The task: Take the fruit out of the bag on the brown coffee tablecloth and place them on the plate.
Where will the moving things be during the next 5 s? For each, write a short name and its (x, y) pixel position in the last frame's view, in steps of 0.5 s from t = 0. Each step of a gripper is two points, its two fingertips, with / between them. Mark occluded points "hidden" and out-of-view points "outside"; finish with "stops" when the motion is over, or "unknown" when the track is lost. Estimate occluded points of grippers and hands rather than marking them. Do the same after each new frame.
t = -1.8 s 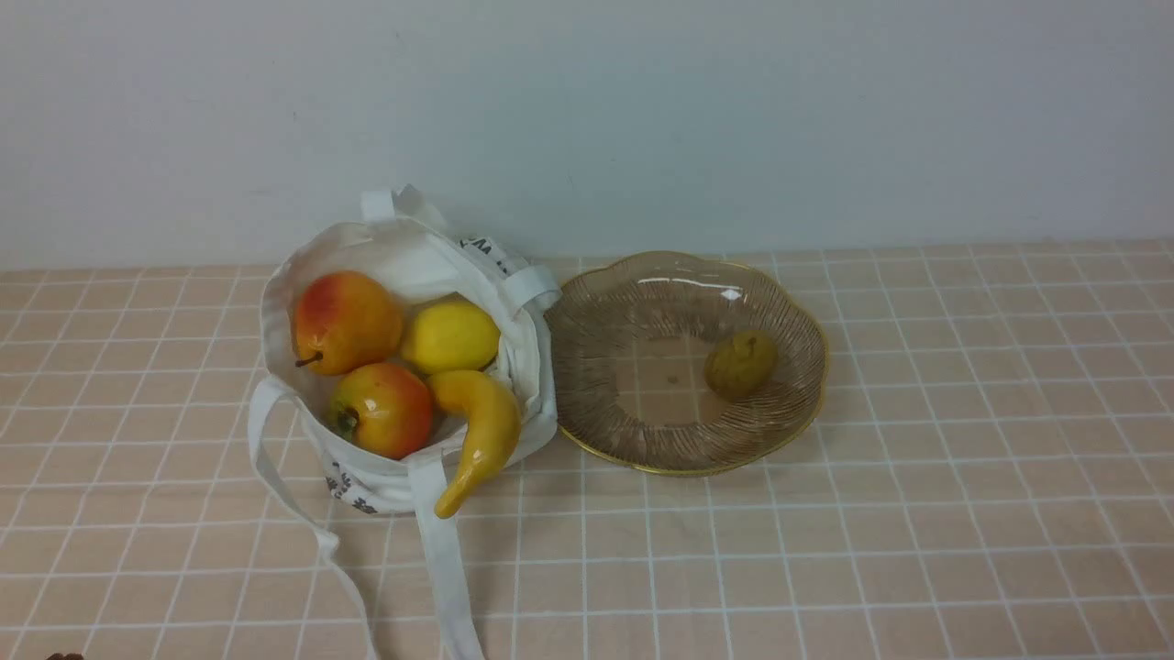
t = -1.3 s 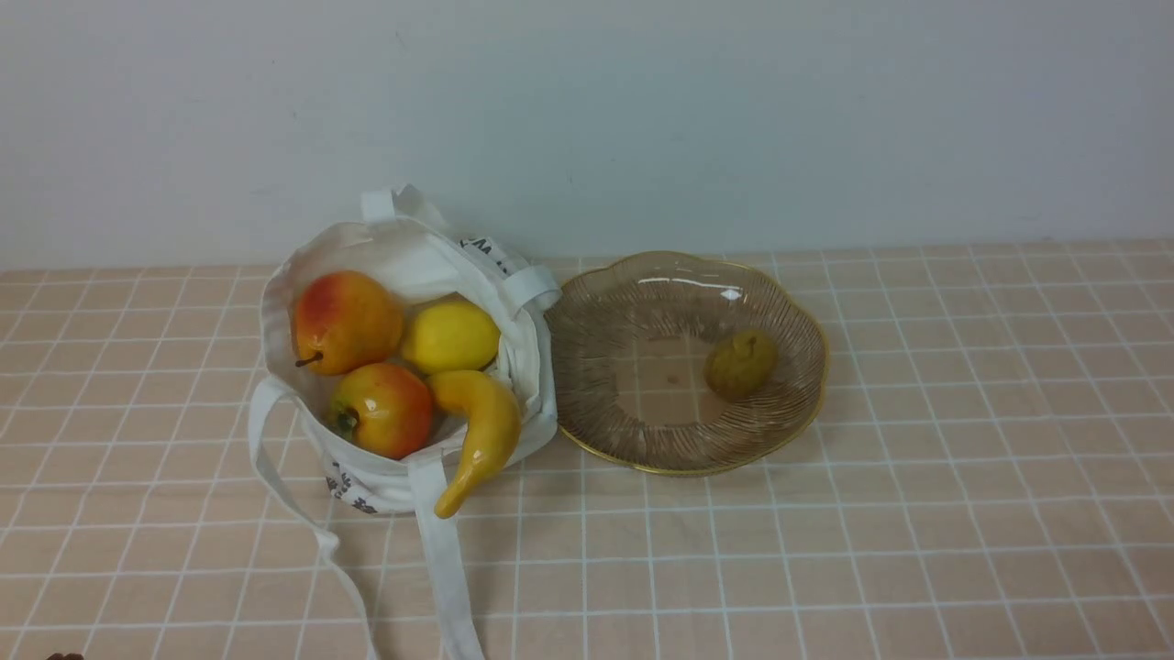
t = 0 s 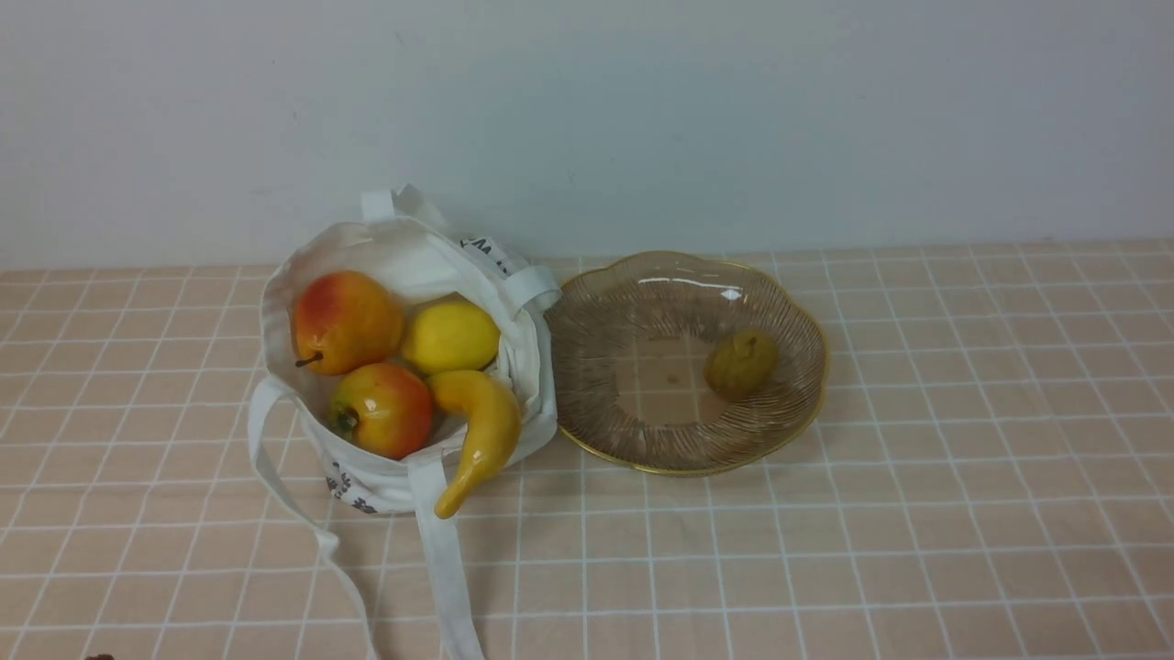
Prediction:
robot's left gripper: outside (185, 649)/(185, 649) (67, 536)/(67, 536) outside (241, 370)/(241, 370) (319, 343)/(323, 343) (321, 315)/(377, 327) (313, 309)/(399, 337) (328, 311)/(390, 331) (312, 291)/(392, 322) (321, 318)/(391, 347)

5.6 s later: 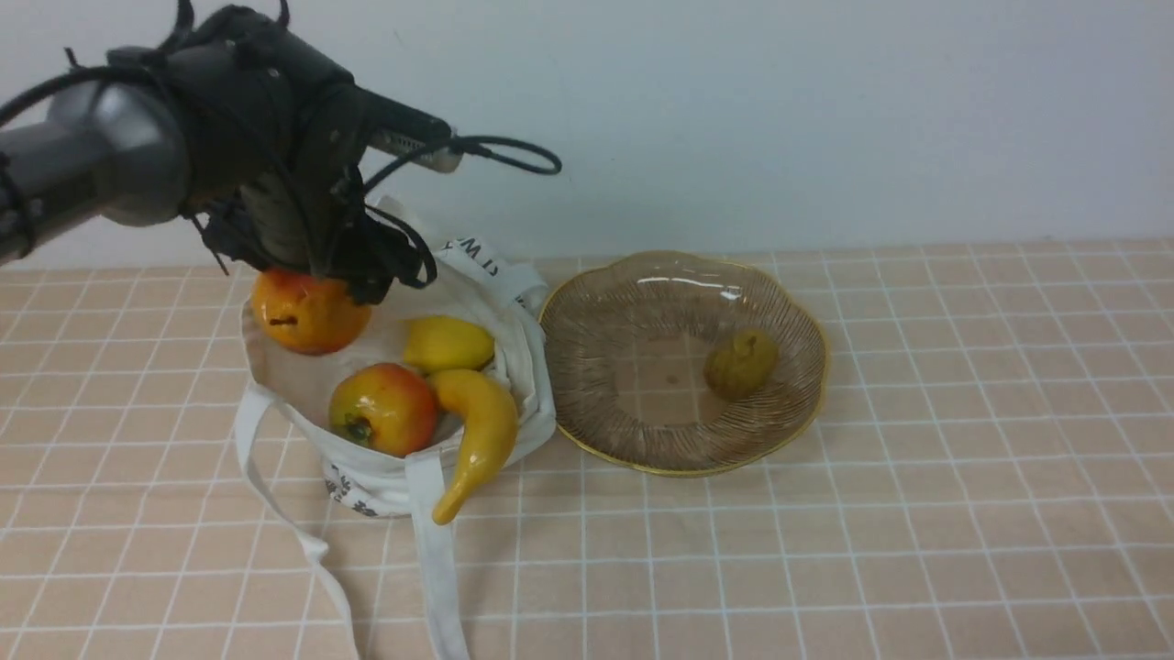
red-orange pear: (312, 306) (488, 303) (664, 301) (639, 365) (625, 379) stops
robot's left gripper: (277, 264)/(359, 293) (437, 289)/(523, 288) (623, 269)/(698, 264) (614, 295)/(696, 296) (635, 250)/(667, 255) (381, 222)/(381, 222) (285, 563)/(285, 563) (270, 606)/(270, 606) (263, 601)/(263, 601) (110, 641)/(110, 641) outside

